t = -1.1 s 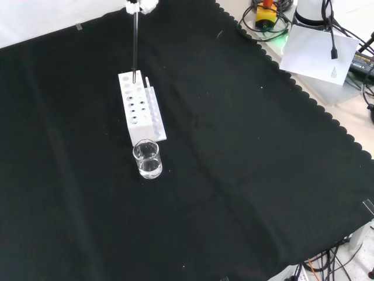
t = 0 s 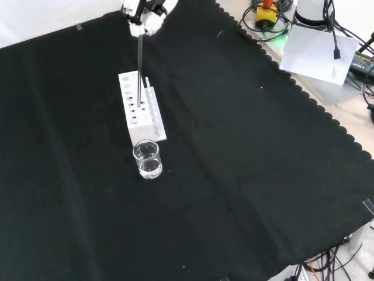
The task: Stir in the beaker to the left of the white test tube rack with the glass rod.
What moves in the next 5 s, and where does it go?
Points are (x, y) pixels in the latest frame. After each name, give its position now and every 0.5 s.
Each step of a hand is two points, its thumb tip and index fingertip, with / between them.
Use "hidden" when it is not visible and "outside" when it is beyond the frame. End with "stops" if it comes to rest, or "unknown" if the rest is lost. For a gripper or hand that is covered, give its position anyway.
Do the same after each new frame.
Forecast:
glass rod: (140, 67) (146, 90) (149, 112) (145, 125) (146, 136) (146, 142) (141, 142) (143, 139) (148, 135) (148, 139) (140, 137)
white robot hand: (146, 29)/(137, 32) (150, 55)/(143, 59) (152, 78)/(145, 83) (147, 93)/(140, 98) (147, 107)/(140, 113) (146, 114)/(139, 120) (140, 115)/(134, 120) (143, 111)/(136, 116) (148, 106)/(141, 112) (148, 111)/(141, 116) (140, 108)/(133, 113)

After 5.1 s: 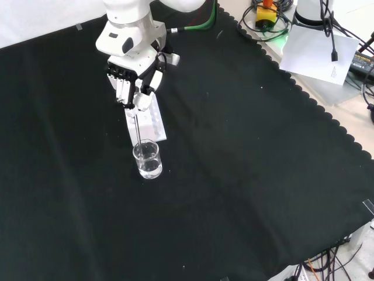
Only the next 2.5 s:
glass rod: (138, 136) (151, 139) (149, 138) (147, 136) (146, 136) (144, 137)
white robot hand: (138, 107)/(131, 112) (152, 111)/(146, 117) (150, 110)/(144, 115) (149, 108)/(142, 114) (147, 108)/(140, 113) (145, 108)/(138, 114)

